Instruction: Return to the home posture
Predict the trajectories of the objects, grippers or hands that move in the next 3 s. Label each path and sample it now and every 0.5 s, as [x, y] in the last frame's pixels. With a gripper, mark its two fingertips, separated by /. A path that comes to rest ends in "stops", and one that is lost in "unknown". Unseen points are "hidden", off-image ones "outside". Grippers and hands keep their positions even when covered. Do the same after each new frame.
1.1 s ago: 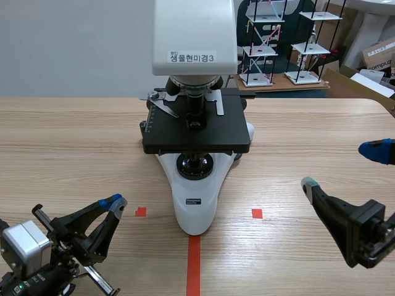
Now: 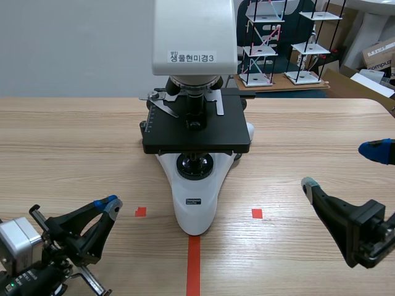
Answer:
robot's left gripper: [118, 200]/[118, 200] [91, 202]/[91, 202] [54, 201]/[59, 207] [5, 187]/[56, 230] [5, 183]/[57, 226] stops

